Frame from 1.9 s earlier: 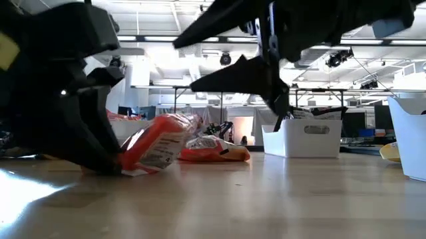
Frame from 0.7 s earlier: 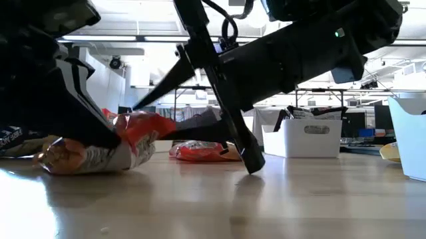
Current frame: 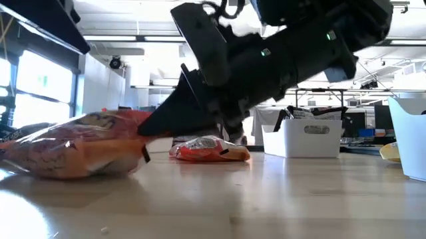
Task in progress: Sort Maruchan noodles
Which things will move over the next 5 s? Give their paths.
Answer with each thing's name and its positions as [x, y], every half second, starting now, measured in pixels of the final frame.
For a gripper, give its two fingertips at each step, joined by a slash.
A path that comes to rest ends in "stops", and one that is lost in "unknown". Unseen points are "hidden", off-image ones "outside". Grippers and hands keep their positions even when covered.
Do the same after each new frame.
orange noodle packet: [75, 145] [83, 122] [92, 114] [120, 102] [153, 79] [167, 78] [177, 83] [188, 88] [184, 70] [177, 75] [159, 93]
robot's left gripper: [89, 49]/[87, 46] [111, 58]/[98, 45] [93, 95]/[66, 84] [93, 98]/[92, 98] [132, 78]/[132, 78] [151, 88]/[150, 90] [179, 81]/[178, 83] [183, 73]/[182, 75] [188, 63]/[186, 66] [162, 35]/[160, 40] [138, 29]/[138, 28]
robot's right gripper: [145, 128]/[145, 129] [140, 89]/[140, 89] [128, 68]/[128, 68] [154, 47]/[154, 47] [222, 49]/[221, 51] [221, 46]/[214, 62] [209, 64]/[196, 85] [209, 62]/[187, 89] [205, 67]/[196, 77] [204, 73]/[201, 76] [183, 77]/[182, 78]

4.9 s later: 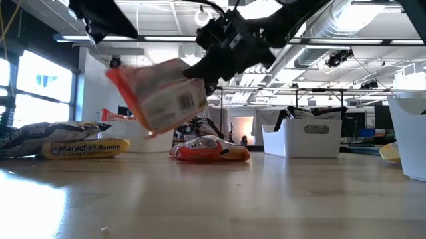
orange noodle packet: [160, 95] [154, 85] [156, 85] [158, 85] [162, 85] [155, 82] [138, 81] [140, 96] [131, 113] [129, 119] [121, 115]
white plastic bin: [136, 136] [136, 136] [136, 136] [136, 136] [136, 136] [136, 136] [136, 136] [136, 136] [136, 136] [134, 136] [125, 135]
robot's left gripper: [138, 36]/[138, 34] [135, 45]/[134, 36] [151, 68]/[151, 58] [150, 53]/[150, 44] [154, 74]/[154, 66] [153, 72]/[153, 72] [134, 65]/[134, 65] [142, 86]/[142, 86] [131, 104]/[131, 104] [126, 112]/[126, 112] [121, 104]/[121, 104]
robot's right gripper: [186, 74]/[185, 75] [175, 67]/[175, 68] [171, 60]/[171, 61] [171, 58]/[171, 59] [169, 54]/[169, 55] [168, 51]/[168, 52] [193, 48]/[195, 53] [199, 43]/[199, 45] [201, 47]/[201, 48] stops

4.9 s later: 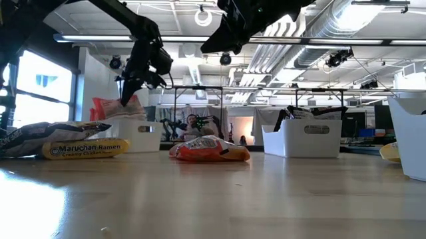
orange noodle packet: [121, 115] [122, 113] [121, 114] [110, 119] [104, 122] [106, 122] [103, 119] [95, 117] [95, 123] stops
white plastic bin: [125, 135] [125, 135] [124, 135] [116, 135] [111, 135] [112, 135] [108, 135] [100, 135] [103, 135] [107, 135] [109, 135]
robot's left gripper: [121, 104]/[121, 104] [125, 102]/[125, 102] [126, 103]/[126, 103] [104, 112]/[104, 112] [108, 114]/[108, 115] [116, 105]/[119, 106] [120, 118]/[122, 118] [106, 111]/[106, 111] [109, 122]/[109, 122] [110, 119]/[110, 121] [113, 126]/[114, 129]
robot's right gripper: [202, 49]/[202, 50] [202, 56]/[202, 57] stops

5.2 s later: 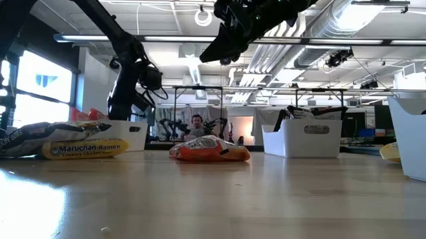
black and white noodle packet: [48, 139] [48, 139] [48, 139] [48, 139] [48, 139] [48, 139] [48, 139] [48, 139] [48, 139] [48, 139] [53, 131]
robot's left gripper: [112, 123]/[112, 127] [128, 105]/[129, 106] [110, 124]/[110, 124] [93, 124]/[93, 124] [107, 117]/[107, 117] [102, 129]/[102, 129] [113, 110]/[113, 110] [120, 73]/[120, 72] [62, 82]/[58, 80] [22, 123]/[15, 132] [39, 133]/[34, 143]
robot's right gripper: [201, 58]/[201, 59] [201, 58]/[201, 59] [201, 59]/[201, 60] [201, 59]/[201, 60] [202, 60]/[202, 61] [204, 63]/[204, 64] [206, 65]/[206, 65] [205, 76]/[205, 76] [208, 78]/[208, 78] stops

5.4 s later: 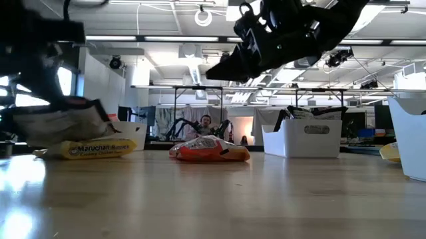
black and white noodle packet: [59, 123] [109, 105] [160, 88] [170, 77] [181, 66] [184, 57] [184, 48] [187, 48] [187, 60] [201, 73] [218, 85]
robot's left gripper: [69, 107]/[69, 108] [145, 64]/[145, 64] [166, 57]/[166, 57] [148, 29]/[148, 27] [139, 52]/[140, 46] [139, 56]/[141, 44] [152, 41]/[154, 29] [166, 40]/[168, 34] [168, 46]/[168, 46] [187, 74]/[187, 74] [206, 76]/[207, 76]
robot's right gripper: [207, 73]/[207, 75] [190, 42]/[185, 54] [168, 55]/[168, 65] [170, 60]/[170, 60] [183, 40]/[183, 40] [189, 24]/[189, 24] [188, 16]/[188, 16] [188, 17]/[188, 17] [200, 35]/[202, 39] [215, 42]/[218, 51] [214, 73]/[213, 81]

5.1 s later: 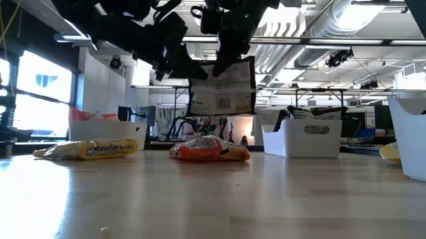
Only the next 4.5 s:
black and white noodle packet: [222, 87] [196, 111] [170, 134] [169, 134] [169, 134] [167, 134] [168, 129] [180, 116] stops
robot's left gripper: [206, 76]/[207, 76] [203, 71]/[204, 70] [176, 74]/[177, 72] [138, 106]/[135, 102] [136, 119]/[138, 121] [143, 133]/[150, 139] [155, 124]/[156, 124] [174, 91]/[174, 91] [179, 86]/[179, 86] [180, 86]/[180, 86]
robot's right gripper: [215, 76]/[214, 83] [219, 83]/[219, 83] [228, 65]/[228, 65] [219, 60]/[219, 64] [216, 58]/[216, 63] [218, 60]/[217, 64] [218, 59]/[215, 66] [201, 56]/[195, 67] [191, 101]/[185, 106] [184, 116]/[182, 117]

